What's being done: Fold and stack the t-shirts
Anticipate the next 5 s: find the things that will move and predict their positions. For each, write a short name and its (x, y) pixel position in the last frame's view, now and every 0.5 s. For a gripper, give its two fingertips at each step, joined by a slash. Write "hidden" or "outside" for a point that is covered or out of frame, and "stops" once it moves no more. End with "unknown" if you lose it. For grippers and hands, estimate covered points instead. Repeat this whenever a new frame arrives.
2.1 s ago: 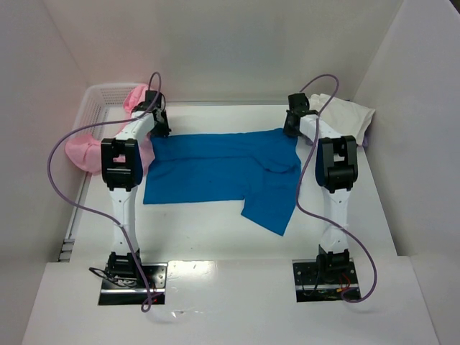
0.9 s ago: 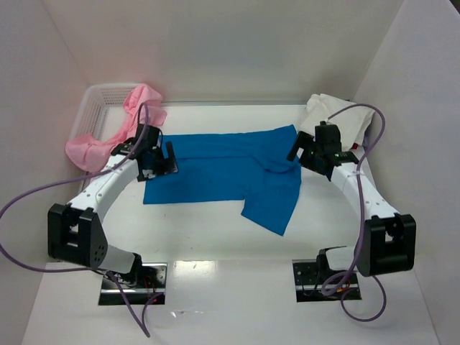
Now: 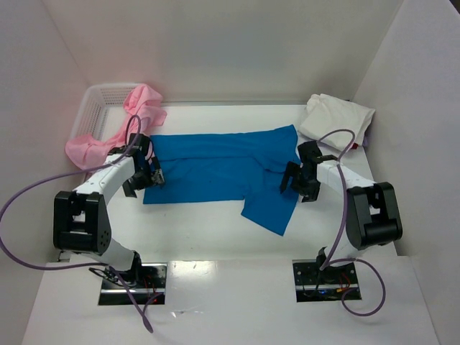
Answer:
blue t-shirt: (231, 172) (231, 172) (231, 172) (233, 173) (235, 174) (236, 175) (235, 174) (233, 170) (232, 157) (233, 152) (233, 152)
robot's left gripper: (137, 196)/(159, 188) (134, 198)/(156, 191) (132, 198)/(155, 191) (135, 200)/(156, 194) (145, 200)/(162, 196) (153, 206)/(167, 203) (159, 205)/(160, 205) (155, 187)/(155, 187) (150, 158)/(150, 158) (150, 143)/(150, 143) (146, 146)/(160, 145)
robot's right gripper: (282, 193)/(301, 201) (283, 202)/(290, 204) (290, 202)/(290, 202) (298, 196)/(298, 196) (302, 193)/(302, 193) (302, 193)/(302, 193) (302, 192)/(302, 192) (301, 181)/(301, 181) (303, 143)/(303, 143) (295, 135)/(295, 135) (290, 139)/(290, 139)

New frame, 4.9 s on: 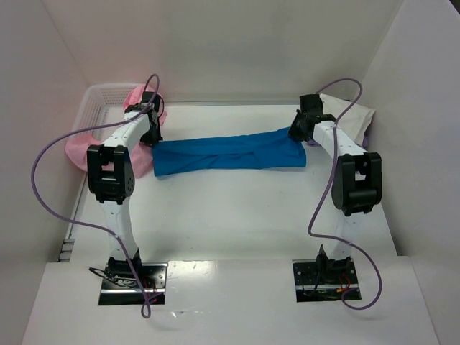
robot's left gripper: (150, 146)/(152, 146) (149, 143)/(167, 143) (153, 171)/(172, 170) (153, 180)/(170, 180) (150, 180)/(152, 180) (145, 179)/(145, 179) (151, 177)/(157, 177) (161, 171)/(171, 170) (157, 165)/(174, 164) (161, 179)/(169, 179) (161, 178)/(161, 178)
robot's right gripper: (292, 137)/(292, 137) (285, 130)/(293, 134) (281, 132)/(298, 138) (286, 150)/(303, 156) (290, 155)/(300, 158) (299, 158)/(299, 158) (298, 160)/(311, 166) (298, 156)/(317, 165) (298, 159)/(317, 167) (298, 160)/(316, 169) (299, 163)/(317, 171)

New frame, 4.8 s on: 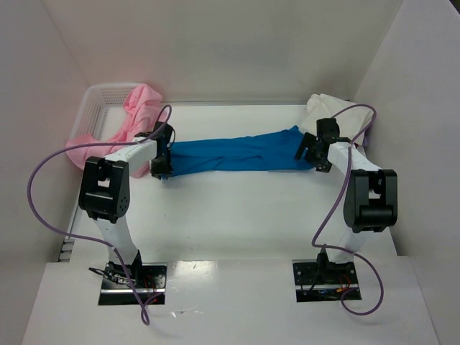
blue t-shirt: (237, 154) (235, 155) (234, 156) (238, 161) (244, 169) (243, 171) (242, 172) (242, 172) (242, 172) (243, 182) (244, 191)
robot's left gripper: (161, 178)/(166, 178) (159, 179)/(159, 179) (155, 184)/(155, 184) (155, 191)/(155, 191) (162, 198)/(162, 198) (172, 212)/(184, 213) (183, 162)/(202, 167) (187, 168)/(199, 181) (186, 174)/(199, 185) (190, 207)/(207, 216) (204, 224)/(222, 233)
robot's right gripper: (298, 161)/(317, 169) (300, 165)/(315, 171) (307, 167)/(307, 167) (318, 165)/(318, 165) (325, 164)/(325, 164) (315, 160)/(329, 167) (301, 149)/(316, 157) (300, 147)/(316, 155) (299, 147)/(316, 156) (292, 149)/(310, 158) (271, 158)/(289, 163)

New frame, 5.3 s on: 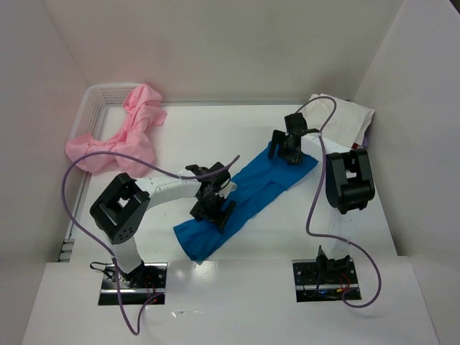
blue t-shirt: (244, 197) (239, 193) (233, 189) (235, 181) (236, 180) (236, 180) (236, 180) (236, 180) (231, 178) stops
robot's left gripper: (204, 224)/(222, 233) (205, 224)/(224, 231) (210, 227)/(227, 235) (226, 219)/(242, 227) (221, 198)/(240, 207) (207, 223)/(226, 228) (213, 231)/(225, 234) (218, 240)/(228, 243) (221, 241)/(231, 245) (214, 226)/(232, 232) (199, 231)/(222, 231)
robot's right gripper: (270, 158)/(288, 163) (260, 149)/(278, 153) (233, 133)/(249, 136) (222, 122)/(237, 125) (230, 115)/(249, 117) (244, 141)/(261, 144) (246, 149)/(254, 150) (242, 146)/(248, 147) (231, 142)/(237, 143) (237, 146)/(255, 148) (254, 189)/(273, 194)

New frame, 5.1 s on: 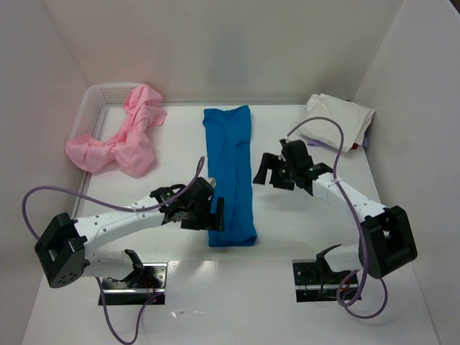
blue t-shirt: (230, 177) (230, 177) (230, 177) (230, 177) (230, 177) (230, 177) (230, 176) (229, 170) (226, 158) (226, 153) (226, 149)
robot's left gripper: (201, 228)/(223, 230) (196, 230)/(218, 228) (197, 235)/(219, 234) (198, 241)/(217, 240) (203, 240)/(219, 238) (208, 242)/(218, 241) (210, 242)/(210, 242) (208, 203)/(208, 203) (205, 182)/(205, 182) (207, 164)/(207, 164) (204, 153)/(204, 153)
robot's right gripper: (254, 181)/(272, 185) (248, 211)/(266, 215) (250, 227)/(265, 231) (249, 230)/(260, 233) (251, 231)/(258, 233) (253, 232)/(253, 232) (252, 229)/(252, 229) (247, 211)/(247, 211) (252, 177)/(252, 177) (245, 161)/(245, 161) (246, 146)/(246, 146)

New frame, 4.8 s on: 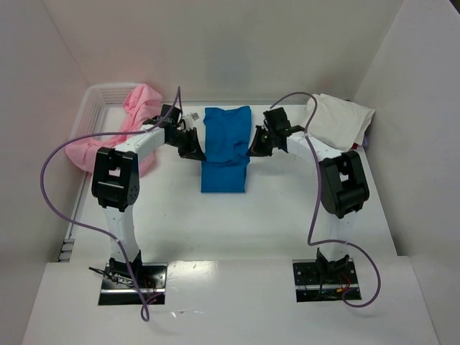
robot's left gripper: (206, 160)/(206, 160) (205, 153)/(205, 153) (202, 150)/(209, 148) (190, 136)/(206, 135) (194, 187)/(210, 187) (195, 185)/(210, 185) (198, 184)/(209, 184) (204, 185)/(207, 185) (208, 188)/(208, 188) (208, 186)/(208, 186) (204, 154)/(204, 154)
robot's right gripper: (247, 155)/(247, 155) (246, 148)/(246, 148) (243, 141)/(246, 142) (245, 125)/(250, 127) (239, 172)/(252, 174) (237, 175)/(250, 178) (239, 181)/(248, 183) (241, 185)/(241, 185) (244, 189)/(244, 189) (247, 179)/(247, 179) (243, 146)/(243, 146)

